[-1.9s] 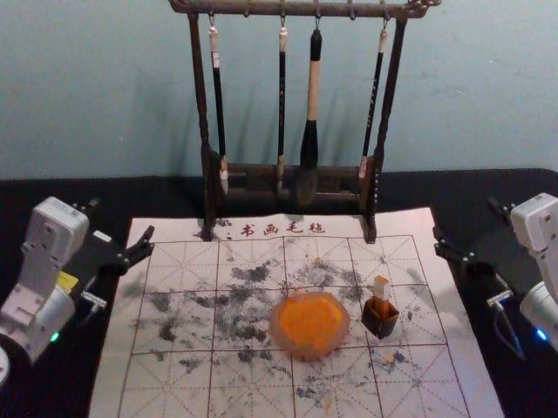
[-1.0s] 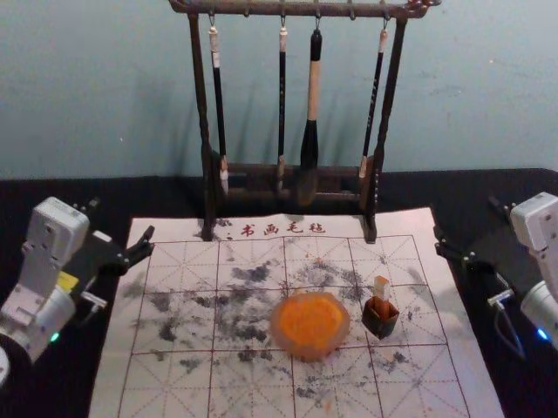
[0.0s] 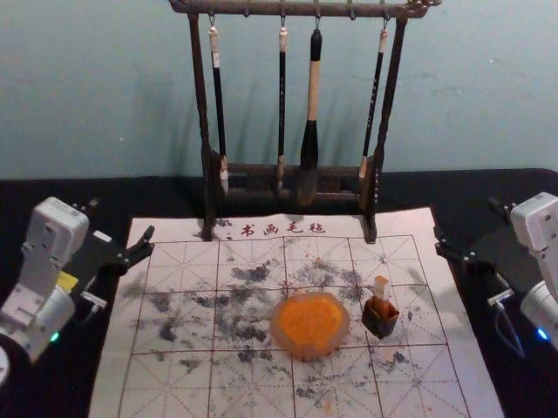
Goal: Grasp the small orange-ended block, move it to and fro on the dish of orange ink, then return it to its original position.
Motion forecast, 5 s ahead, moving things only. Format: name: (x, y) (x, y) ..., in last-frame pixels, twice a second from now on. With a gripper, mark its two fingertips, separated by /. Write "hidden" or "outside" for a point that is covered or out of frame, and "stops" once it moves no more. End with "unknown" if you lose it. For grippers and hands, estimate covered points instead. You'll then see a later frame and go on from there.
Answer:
robot's right gripper: (439, 227)/(490, 199) (441, 225)/(491, 198) (431, 222)/(481, 197) (394, 254)/(437, 230) (373, 283)/(413, 257) (367, 293)/(405, 267) (367, 292)/(406, 266) (370, 290)/(403, 267) (379, 283)/(395, 272) (387, 280)/(391, 277) (387, 280)/(391, 277)

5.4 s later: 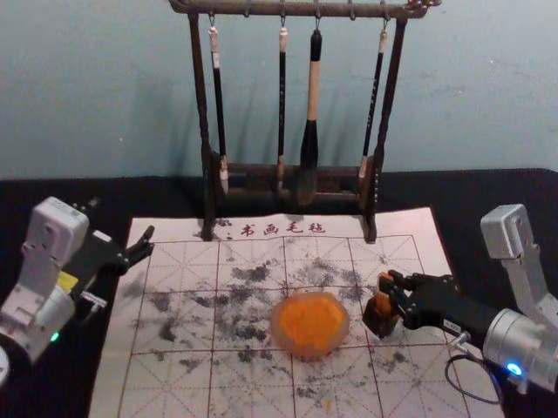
small orange-ended block: (384, 296) (387, 288) (384, 251) (338, 267) (320, 293) (305, 311) (302, 310) (305, 308) (315, 306) (319, 310) (309, 318)
robot's right gripper: (386, 278)/(390, 275) (390, 269)/(394, 266) (390, 234)/(394, 231) (342, 253)/(346, 249) (318, 283)/(321, 278) (305, 296)/(309, 291) (300, 298)/(303, 293) (304, 290)/(308, 285) (316, 285)/(319, 281) (323, 292)/(327, 288) (305, 306)/(309, 301)

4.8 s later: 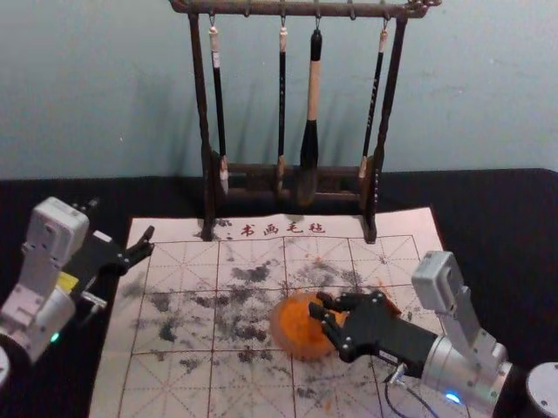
small orange-ended block: (315, 317) (300, 319) (308, 310) (317, 301) (323, 297) (328, 299) (320, 303) (304, 307) (299, 304) (304, 295) (311, 300)
robot's right gripper: (314, 302)/(318, 298) (299, 305)/(302, 300) (300, 297)/(303, 292) (310, 284)/(314, 279) (327, 276)/(331, 272) (331, 281)/(335, 277) (324, 286)/(328, 282) (305, 290)/(309, 285) (295, 288)/(298, 284) (304, 278)/(307, 274) (320, 276)/(324, 272)

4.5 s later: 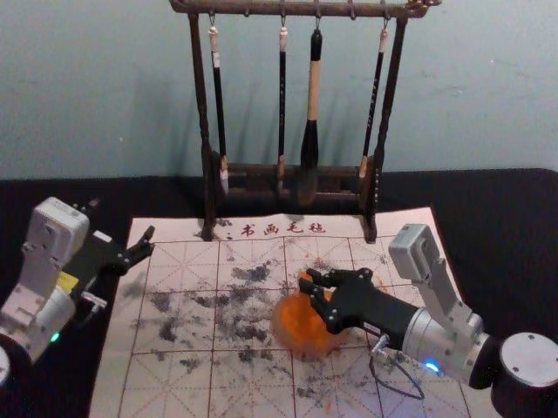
small orange-ended block: (304, 295) (311, 300) (318, 305) (306, 313) (300, 311) (308, 302) (322, 296) (327, 301) (320, 307) (331, 291) (357, 282)
robot's right gripper: (304, 278)/(307, 274) (320, 276)/(324, 272) (322, 285)/(326, 281) (304, 300)/(307, 295) (299, 296)/(302, 291) (307, 285)/(310, 281) (323, 279)/(326, 275) (329, 285)/(333, 281) (319, 295)/(322, 290) (326, 277)/(330, 272) (382, 245)/(387, 241)

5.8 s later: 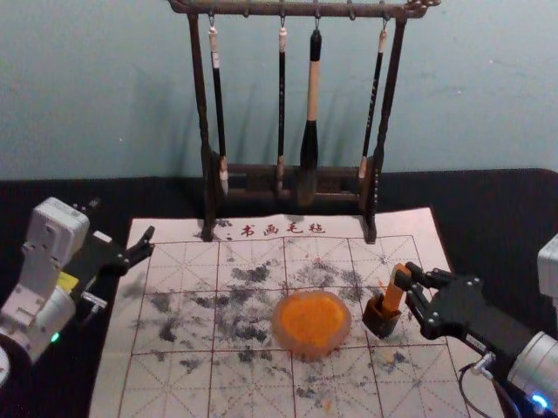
small orange-ended block: (396, 288) (396, 291) (392, 293) (385, 301) (379, 305) (379, 307) (380, 307) (382, 303) stops
robot's right gripper: (402, 271)/(407, 267) (402, 275)/(406, 272) (396, 277)/(401, 273) (388, 285)/(393, 281) (381, 292)/(385, 288) (381, 293)/(385, 290) (381, 293)/(385, 289) (376, 295)/(387, 286) (366, 302)/(394, 278) (361, 307)/(400, 274) (377, 265)/(422, 232)

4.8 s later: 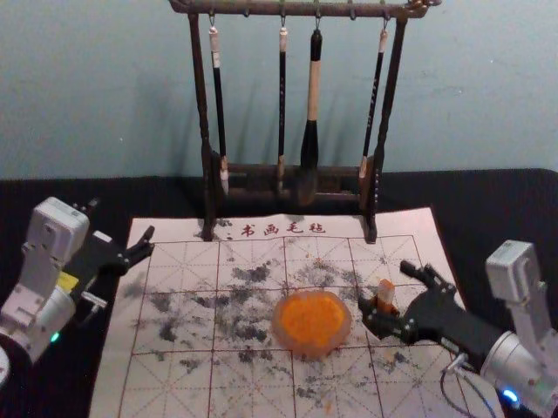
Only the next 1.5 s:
robot's right gripper: (362, 298)/(402, 264) (415, 235)/(469, 206) (439, 276)/(494, 251) (442, 290)/(496, 270)

